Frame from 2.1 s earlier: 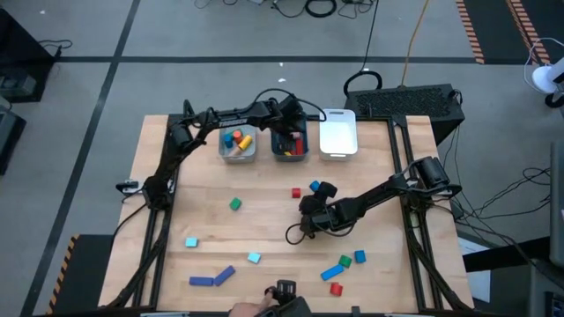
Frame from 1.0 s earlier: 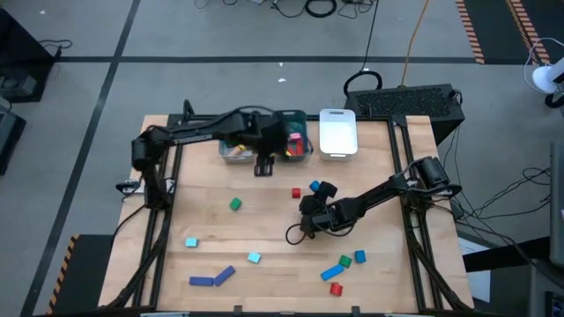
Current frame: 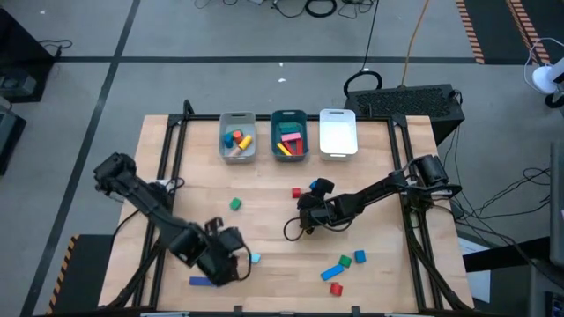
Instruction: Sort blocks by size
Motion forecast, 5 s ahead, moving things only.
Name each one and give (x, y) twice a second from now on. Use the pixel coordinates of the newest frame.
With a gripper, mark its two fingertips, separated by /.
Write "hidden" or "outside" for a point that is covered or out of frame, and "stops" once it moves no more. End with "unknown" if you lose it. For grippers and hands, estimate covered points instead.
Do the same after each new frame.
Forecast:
robot's left gripper: (235, 245)/(239, 257) (231, 266)/(236, 277) (226, 264)/(232, 275) (221, 266)/(227, 277) (230, 258)/(232, 264) (248, 215)/(249, 221) (273, 172)/(273, 178) (287, 134)/(288, 140) (292, 125)/(292, 131) (291, 128)/(291, 133) (286, 119)/(287, 129)
robot's right gripper: (301, 204)/(306, 194) (301, 206)/(305, 196) (300, 210)/(305, 200) (300, 213)/(305, 203) (301, 214)/(305, 204) (302, 220)/(306, 209) (304, 225)/(307, 214) (305, 229)/(309, 219) (304, 226)/(308, 215) stops

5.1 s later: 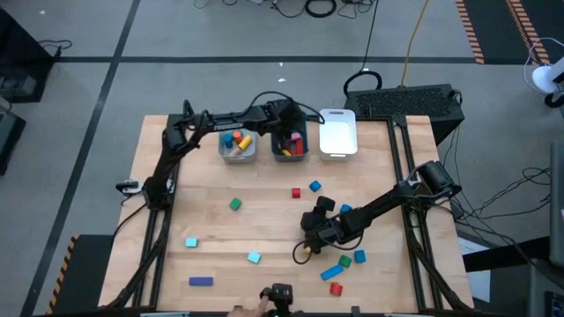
robot's left gripper: (288, 120)/(289, 130) (283, 133)/(285, 145) (255, 184)/(256, 196) (228, 241)/(230, 254) (213, 278)/(212, 292) (205, 278)/(205, 291) (204, 273)/(203, 286) (213, 265)/(212, 271) (240, 236)/(239, 242) (272, 195)/(271, 201) (283, 145)/(284, 152)
robot's right gripper: (304, 224)/(308, 213) (304, 224)/(308, 214) (303, 227)/(305, 216) (301, 228)/(303, 217) (300, 226)/(303, 214) (299, 220)/(302, 210) (299, 221)/(302, 210) (299, 223)/(302, 212) (308, 222)/(311, 211) (322, 222)/(326, 211) (334, 234)/(335, 223)

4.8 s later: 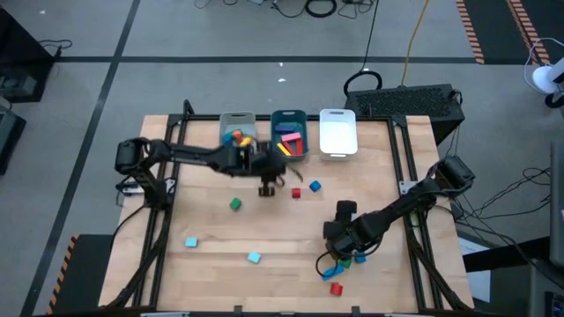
long blue block: (332, 272) (332, 272) (332, 272) (332, 272) (332, 272) (332, 272) (330, 270) (323, 254) (314, 233) (308, 222) (303, 204)
robot's left gripper: (279, 166)/(279, 172) (290, 132)/(291, 138) (294, 134)/(296, 140) (292, 133)/(293, 142) (286, 146)/(286, 155) (280, 183)/(280, 188) (287, 208)/(286, 213) (291, 223)/(290, 227) (293, 223)/(291, 234) (301, 217)/(299, 231) (302, 216)/(301, 226)
robot's right gripper: (333, 233)/(334, 221) (336, 240)/(335, 228) (334, 241)/(334, 229) (333, 239)/(333, 227) (336, 262)/(333, 249) (339, 277)/(335, 264) (335, 271)/(333, 261) (329, 254)/(328, 250) (320, 230)/(320, 225) (314, 223)/(314, 218) (311, 223)/(311, 218)

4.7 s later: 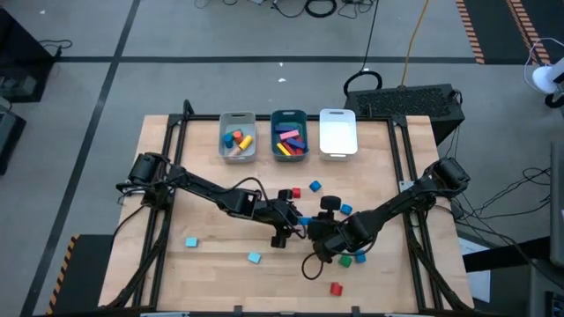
long blue block: (306, 221) (302, 193) (298, 164) (293, 142) (288, 132) stops
robot's left gripper: (302, 217)/(300, 231) (302, 217)/(301, 224) (298, 181)/(299, 188) (289, 130)/(291, 135) (285, 131)/(287, 136) (282, 124)/(285, 132) (281, 139)/(284, 148) (280, 179)/(281, 188) (280, 198)/(281, 208) stops
robot's right gripper: (312, 223)/(313, 218) (310, 223)/(311, 218) (328, 220)/(333, 209) (330, 223)/(335, 212) (324, 219)/(330, 209) (321, 206)/(326, 196) (335, 204)/(341, 193) (344, 210)/(350, 198) (347, 213)/(353, 202) (346, 214)/(353, 201) (343, 211)/(346, 204)

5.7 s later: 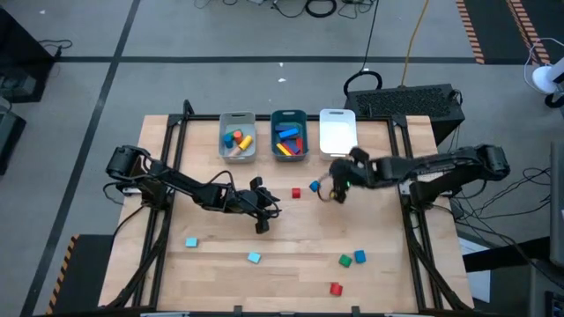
robot's left gripper: (280, 201)/(282, 211) (279, 202)/(280, 212) (279, 202)/(280, 212) (279, 202)/(280, 212) (279, 202)/(281, 212) (279, 202)/(281, 211) (279, 201)/(281, 210) (279, 200)/(281, 209) (279, 200)/(281, 209) (279, 199)/(281, 208) (276, 191)/(280, 200)
robot's right gripper: (332, 175)/(335, 169) (331, 138)/(334, 134) (327, 140)/(332, 136) (329, 133)/(336, 127) (321, 160)/(324, 150) (316, 188)/(314, 177) (316, 192)/(314, 183) (314, 173)/(314, 167) (334, 134)/(337, 130) (334, 141)/(338, 135) (332, 139)/(339, 131)

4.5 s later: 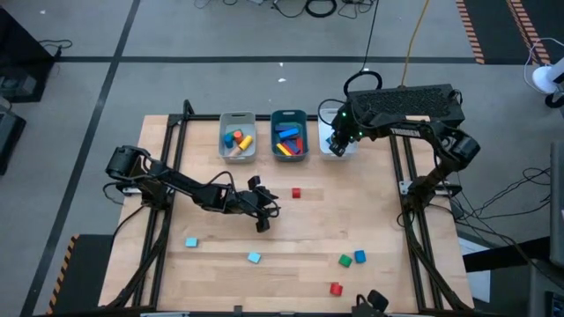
red cube: (296, 193) (296, 193) (296, 193) (296, 193) (309, 196) (312, 198) (311, 198) (311, 197) (311, 194) (316, 185) (322, 177)
robot's left gripper: (279, 199)/(281, 208) (276, 191)/(280, 200) (273, 192)/(276, 201) (284, 188)/(287, 196) (304, 195)/(307, 203) (295, 195)/(297, 204) (286, 190)/(289, 199) (279, 190)/(283, 199) stops
robot's right gripper: (334, 141)/(338, 135) (332, 139)/(339, 131) (312, 160)/(316, 150) (311, 186)/(315, 175) (317, 186)/(321, 175) (313, 200)/(320, 190) (308, 202)/(317, 191) (310, 200)/(315, 194) (309, 196)/(313, 192) (314, 186)/(317, 182) (323, 176)/(326, 171)

